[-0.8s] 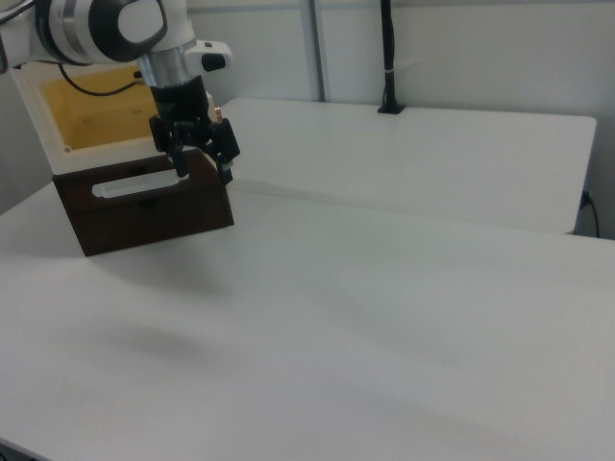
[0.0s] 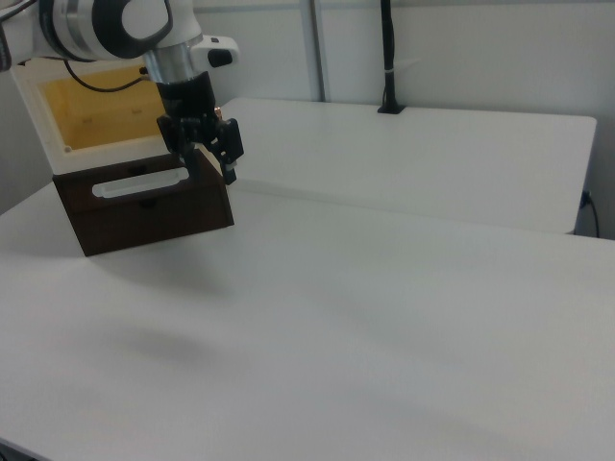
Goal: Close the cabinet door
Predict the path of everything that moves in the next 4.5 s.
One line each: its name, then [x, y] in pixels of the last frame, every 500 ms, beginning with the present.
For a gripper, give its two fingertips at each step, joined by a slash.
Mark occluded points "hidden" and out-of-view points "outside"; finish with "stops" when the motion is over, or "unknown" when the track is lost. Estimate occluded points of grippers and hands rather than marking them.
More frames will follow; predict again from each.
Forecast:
cream cabinet door with orange handle: [200, 117] [200, 117] [200, 117] [190, 118] [162, 119] [134, 120] [120, 116] [116, 109] stops
gripper: [233, 182]/[198, 176] [215, 180]/[214, 180] [235, 124]/[234, 124] [239, 73]/[239, 73] [207, 89]/[207, 88] [146, 82]/[145, 82] [96, 84]/[96, 84] [105, 91]/[104, 91] [168, 132]/[167, 132] [210, 172]/[209, 171]

